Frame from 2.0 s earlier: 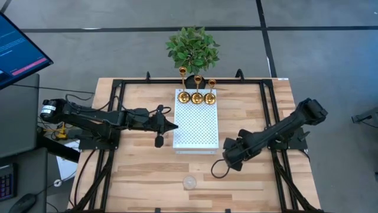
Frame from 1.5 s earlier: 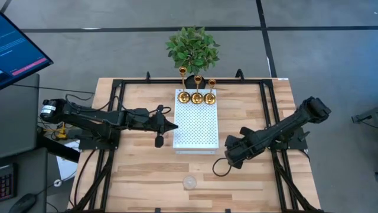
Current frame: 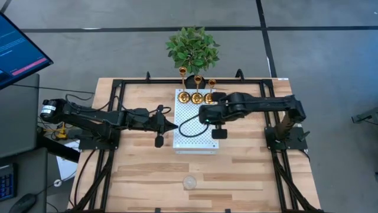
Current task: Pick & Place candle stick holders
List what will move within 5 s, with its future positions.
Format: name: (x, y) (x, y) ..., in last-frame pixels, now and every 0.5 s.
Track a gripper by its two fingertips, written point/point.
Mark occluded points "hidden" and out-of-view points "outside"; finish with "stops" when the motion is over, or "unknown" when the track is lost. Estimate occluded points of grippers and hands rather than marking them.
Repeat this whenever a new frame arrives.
robot's left gripper: (178, 127)/(178, 127) (178, 127)/(178, 127) (178, 127)/(178, 127) (178, 127)/(178, 127) (178, 127)/(178, 127) (178, 127)/(178, 127) (178, 127)/(178, 127) (177, 131)/(177, 131) (175, 152)/(175, 153) (182, 168)/(182, 169) (184, 173)/(184, 173)
robot's right gripper: (213, 117)/(213, 116) (207, 116)/(207, 115) (207, 115)/(207, 115) (204, 116)/(204, 113) (206, 116)/(206, 113) (206, 117)/(206, 113) (208, 112)/(208, 107) (227, 120)/(227, 120) (232, 129)/(232, 129) (228, 135)/(228, 135) (225, 135)/(225, 135)

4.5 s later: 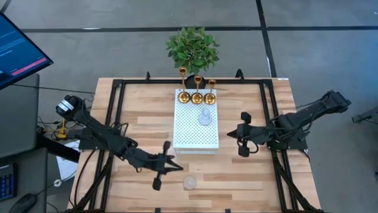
clear glass candlestick holder: (190, 182) (190, 182) (190, 182) (190, 182) (190, 182) (190, 182) (190, 182) (191, 182) (191, 179) (191, 163) (190, 148)
robot's left gripper: (182, 168)/(182, 169) (184, 173)/(184, 173) (183, 182)/(182, 183) (181, 180)/(181, 180) (180, 180)/(180, 180) (185, 178)/(184, 183) (189, 176)/(187, 187) (194, 179)/(191, 189) (194, 179)/(193, 186) (194, 181)/(192, 187) (187, 164)/(186, 171)

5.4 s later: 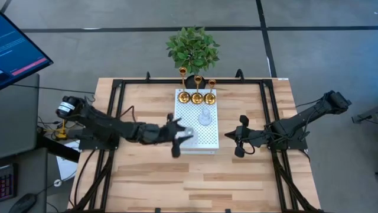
robot's left gripper: (191, 131)/(192, 137) (194, 125)/(195, 130) (194, 124)/(196, 131) (194, 124)/(196, 131) (191, 121)/(194, 132) (179, 127)/(180, 137) (176, 140)/(176, 140) (170, 132)/(170, 132) (170, 129)/(170, 129) stops
robot's right gripper: (225, 135)/(225, 135) (225, 135)/(225, 135) (225, 135)/(225, 135) (225, 135)/(225, 135) (225, 135)/(225, 135) (226, 136)/(226, 136) (227, 137)/(227, 137) (237, 120)/(237, 120) (249, 111)/(249, 111) (245, 111)/(245, 111) (238, 118)/(238, 118)

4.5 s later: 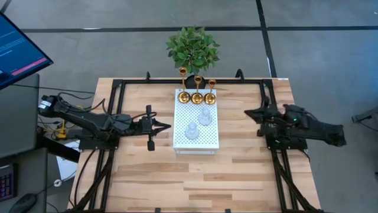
robot's left gripper: (171, 126)/(171, 126) (171, 126)/(171, 126) (161, 122)/(161, 122) (147, 128)/(147, 128) (148, 134)/(148, 134) (150, 139)/(150, 139) stops
robot's right gripper: (245, 111)/(245, 111) (238, 118)/(238, 118) stops

